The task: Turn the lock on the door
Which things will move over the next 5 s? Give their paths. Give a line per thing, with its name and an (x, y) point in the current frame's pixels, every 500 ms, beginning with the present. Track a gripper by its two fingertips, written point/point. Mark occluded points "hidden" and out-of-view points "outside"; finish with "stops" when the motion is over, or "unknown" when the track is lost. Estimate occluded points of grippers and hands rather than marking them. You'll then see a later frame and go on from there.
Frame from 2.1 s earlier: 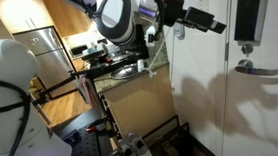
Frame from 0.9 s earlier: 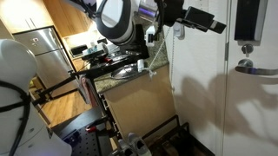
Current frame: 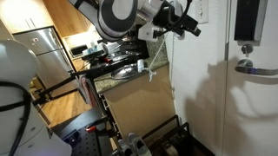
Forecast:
gripper: (200, 32)/(184, 33) (191, 41)/(176, 40) (189, 42)/(173, 41) (188, 39)/(172, 37) (196, 32)/(178, 30) (202, 36)/(184, 34) (213, 39)/(193, 37) (222, 39)/(200, 40) (222, 48)/(202, 47) (222, 53)/(202, 51) (219, 57)/(200, 55)

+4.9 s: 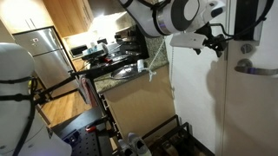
gripper: (220, 55)/(201, 54) (224, 58)/(203, 57) (235, 49)/(214, 51) (228, 66)/(209, 66) (228, 67)/(209, 66) (235, 60)/(215, 61) (236, 58)/(216, 58) (244, 54)/(222, 54) (248, 50)/(225, 50) (244, 46)/(223, 47) (250, 46)/(227, 46)

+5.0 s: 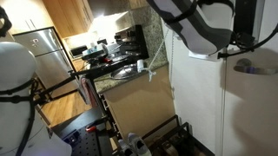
gripper: (250, 46)/(227, 46) (255, 45)/(232, 45) (252, 48)/(231, 47) (255, 47)/(232, 46) (259, 49)/(235, 48) (261, 50)/(239, 49) (250, 50)/(241, 49) (244, 49)/(242, 49) stops

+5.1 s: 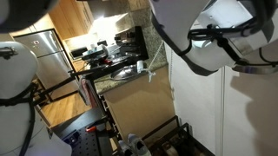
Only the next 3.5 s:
gripper: (243, 49)/(240, 48) (243, 51)/(234, 49) (241, 55)/(222, 50) (251, 52)/(231, 47) (236, 59)/(222, 55) (222, 61)/(219, 60) (212, 58)/(212, 58) (204, 66)/(204, 66)

